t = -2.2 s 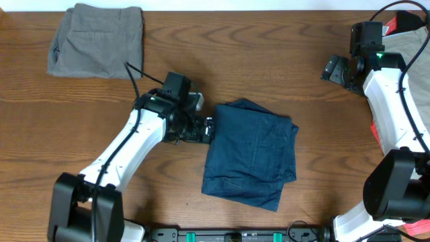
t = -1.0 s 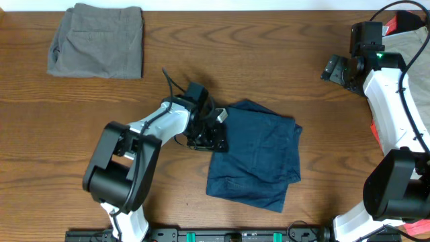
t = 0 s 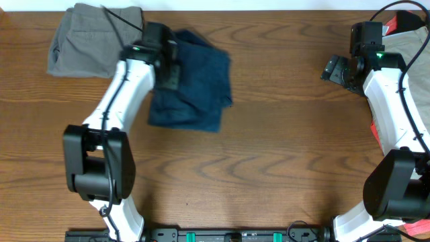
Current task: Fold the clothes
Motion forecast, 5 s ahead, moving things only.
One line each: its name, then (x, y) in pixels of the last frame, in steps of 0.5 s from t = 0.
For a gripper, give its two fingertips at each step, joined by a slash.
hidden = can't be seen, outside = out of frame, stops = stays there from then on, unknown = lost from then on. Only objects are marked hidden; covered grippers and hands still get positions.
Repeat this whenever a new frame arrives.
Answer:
folded navy blue shorts: (190, 82) (152, 53) (137, 44) (130, 41) (127, 39) (122, 37) (116, 34) (112, 34) (110, 36) stops
left gripper: (175, 83)/(173, 87) (150, 62)/(148, 65) (142, 54)/(140, 57) (137, 51)/(135, 54) (134, 50)/(132, 53) (130, 48)/(128, 50) (124, 47)/(122, 50) (118, 50)/(116, 52) (115, 52)/(113, 55) (112, 53)/(110, 56) (113, 57)/(111, 60)

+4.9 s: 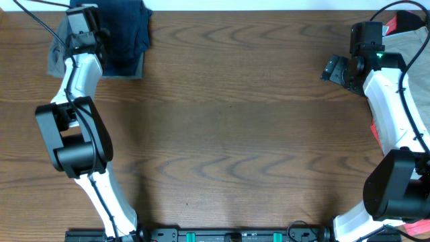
left gripper: (110, 54)/(108, 56) (120, 64)/(117, 67) (122, 51)/(119, 55) (133, 49)/(128, 53) (127, 49)/(123, 54) (99, 44)/(95, 49) (90, 66)/(87, 72) (97, 77)/(94, 84) (103, 88)/(102, 96) (119, 108)/(119, 133) (148, 160)/(145, 187)

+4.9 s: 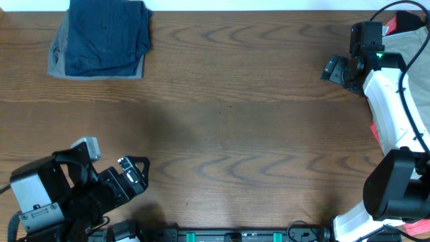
left gripper: (147, 159)/(144, 186) (151, 162)/(148, 189) (145, 150)/(159, 170) (139, 138)/(169, 151) (126, 133)/(163, 139) (116, 133)/(154, 135) (112, 134)/(151, 134) stops
right gripper: (322, 78)/(332, 57) (322, 78)/(332, 57) (322, 78)/(332, 57) (322, 78)/(332, 57) (322, 78)/(332, 57) (322, 78)/(332, 57) (322, 78)/(332, 57) (322, 78)/(332, 57) (322, 78)/(332, 57) (323, 73)/(334, 49) (345, 94)/(360, 63)

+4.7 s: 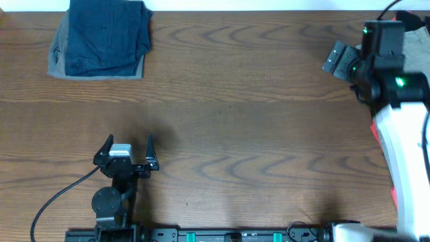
right gripper: (323, 69)/(336, 43) (360, 110)/(376, 77) (360, 114)/(397, 119) (338, 122)/(374, 130) (327, 125)/(362, 131) (320, 131)/(358, 134) (320, 132)/(359, 134) (323, 132)/(362, 134) stops

